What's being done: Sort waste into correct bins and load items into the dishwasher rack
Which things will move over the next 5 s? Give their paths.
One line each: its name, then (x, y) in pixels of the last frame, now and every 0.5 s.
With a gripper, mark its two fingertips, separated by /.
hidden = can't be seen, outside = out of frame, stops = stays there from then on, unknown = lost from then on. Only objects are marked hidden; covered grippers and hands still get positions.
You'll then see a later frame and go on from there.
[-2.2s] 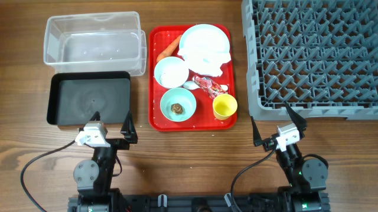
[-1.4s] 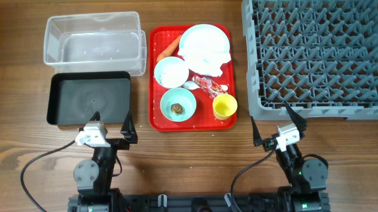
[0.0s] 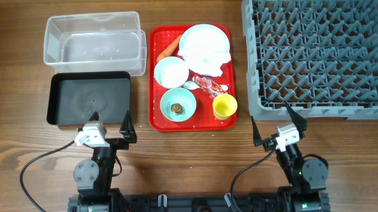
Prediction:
green bowl: (178, 104) (178, 104) (178, 104) (178, 104) (178, 104) (178, 104) (178, 104) (178, 105) (175, 107) (132, 104) (80, 93)
brown food scrap: (177, 108) (177, 108) (177, 108) (177, 108) (177, 108) (177, 108) (177, 108) (177, 108) hidden (131, 107) (75, 99)
robot's left gripper: (98, 113)/(127, 112) (91, 107)/(123, 108) (73, 88)/(111, 87) (92, 57)/(125, 52) (141, 60)/(170, 65) (177, 80)/(200, 86) (184, 96)/(191, 96) (189, 111)/(196, 112) (190, 116)/(190, 116) (181, 92)/(181, 92) (79, 84)/(79, 84)
robot's right gripper: (253, 117)/(285, 104) (263, 110)/(302, 100) (277, 97)/(322, 85) (255, 62)/(289, 44) (235, 63)/(259, 60) (263, 68)/(294, 73) (279, 64)/(313, 71) stops

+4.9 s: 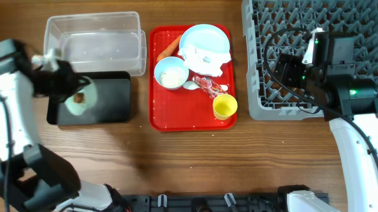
green bowl: (81, 96) (78, 81) (139, 75) (175, 102) stops
brown food scrap: (79, 98) (63, 103) hidden (64, 95) (64, 95) (64, 95) (64, 95) hidden hidden hidden hidden
light blue bowl: (171, 72) (171, 72) (171, 72) (171, 69) (171, 69) (160, 69) (136, 74) (89, 94) (84, 83) (86, 84) (151, 61)
white rice: (172, 77) (172, 77) (172, 77) (171, 74) (171, 75) (159, 75) (134, 79) (84, 102) (81, 108) stops
robot's left gripper: (91, 82)/(91, 82) (74, 71)/(74, 71) (149, 73)/(149, 73) (185, 110)/(194, 114) (181, 69)/(195, 76) (183, 78)/(183, 78) (147, 69)/(147, 69) (95, 85)/(95, 85) (77, 76)/(77, 76) (76, 75)/(76, 75) (157, 60)/(157, 60)
robot's right gripper: (277, 63)/(311, 69) (277, 62)/(311, 69) (274, 65)/(308, 71) (274, 67)/(308, 73) (274, 67)/(308, 72) (274, 66)/(308, 71) (274, 64)/(308, 69) (274, 67)/(308, 71) (273, 69)/(308, 74) (273, 69)/(308, 74) (270, 71)/(303, 75)

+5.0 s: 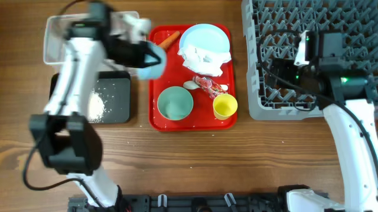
light blue bowl: (151, 61) (165, 72) stops
crumpled white napkin: (204, 61) (204, 61) (204, 61) (204, 61) (205, 61) (201, 49) (148, 26) (102, 47) (101, 52) stops
red wrapper: (209, 87) (209, 87) (209, 87) (209, 87) (209, 87) (209, 87) (209, 87) (209, 87) (209, 87) (210, 87) (209, 76)
robot's left gripper: (157, 60)/(157, 60) (178, 74)/(183, 75) (172, 49)/(198, 58) (179, 27)/(205, 39) (192, 53)/(209, 63) (200, 58)/(201, 58) (121, 6)/(121, 6) (86, 43)/(110, 36) (180, 58)/(200, 64) (195, 80)/(213, 87) (203, 81)/(203, 81)
robot's right gripper: (270, 71)/(303, 75) (268, 72)/(301, 76) (265, 66)/(297, 70) (255, 56)/(285, 60) (255, 61)/(285, 65) stops

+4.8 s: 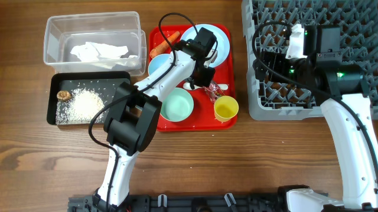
red wrapper: (212, 88) (204, 57) (89, 26) (83, 45) (80, 56) stops
yellow cup: (226, 108) (226, 108) (226, 108) (226, 108) (226, 108) (226, 108) (226, 108) (226, 108) (206, 72) (189, 35) (206, 39)
robot's left gripper: (204, 82)/(204, 83) (191, 43)/(191, 43) (67, 22)/(67, 22) (77, 29)/(98, 20) (168, 56)/(191, 61) (175, 76)/(196, 81) (185, 90)/(204, 99) (210, 94)/(226, 101) (203, 96)/(203, 96) (182, 36)/(182, 36) (201, 42)/(201, 42)
robot's right gripper: (255, 63)/(285, 67) (255, 64)/(285, 67) (255, 63)/(285, 67) (255, 61)/(285, 65) (255, 62)/(285, 65) (253, 63)/(283, 67) (252, 64)/(281, 67) (252, 63)/(281, 67) (252, 62)/(281, 66) (218, 49)/(231, 37) (208, 45)/(212, 34)

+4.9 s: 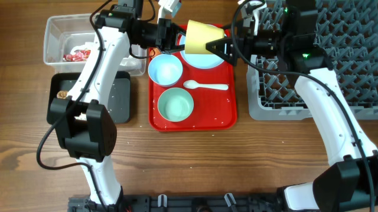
green bowl: (175, 104) (175, 104) (175, 104) (175, 104) (175, 104) (175, 104) (175, 104) (179, 103) hidden (291, 21) (288, 21)
yellow cup: (204, 38) (217, 40) (258, 60) (279, 83) (270, 97) (270, 97) hidden hidden (270, 97) stops
robot's left gripper: (200, 42)/(200, 42) (202, 45)/(202, 41) (172, 57)/(186, 55) (162, 58)/(178, 57) (161, 60)/(177, 59) (169, 90)/(184, 92) (141, 75)/(158, 71) (102, 73)/(130, 60) stops
robot's right gripper: (207, 46)/(214, 33) (216, 47)/(219, 40) (242, 56)/(253, 57) (280, 82)/(299, 86) (261, 76)/(288, 82) (222, 64)/(249, 62) (193, 86)/(214, 84) (193, 104)/(194, 103) (306, 14)/(306, 14) (299, 16)/(300, 16) (294, 19)/(294, 19)

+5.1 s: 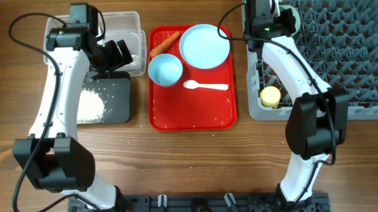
green bowl: (287, 21) (289, 21) (293, 21) (279, 34) (267, 45) stops
light blue bowl: (165, 70) (165, 70) (165, 70) (165, 70) (165, 70) (166, 71) (167, 73) hidden (326, 20) (313, 32) (305, 40)
robot's right gripper: (294, 19)/(294, 19) (297, 21)/(297, 21) (299, 21)/(299, 21) (257, 42)/(277, 31) (226, 41)/(250, 36) (175, 75)/(186, 77) (196, 56)/(197, 56) (345, 31)/(345, 31) (337, 19)/(338, 19) (328, 17)/(328, 17) (296, 21)/(318, 4)

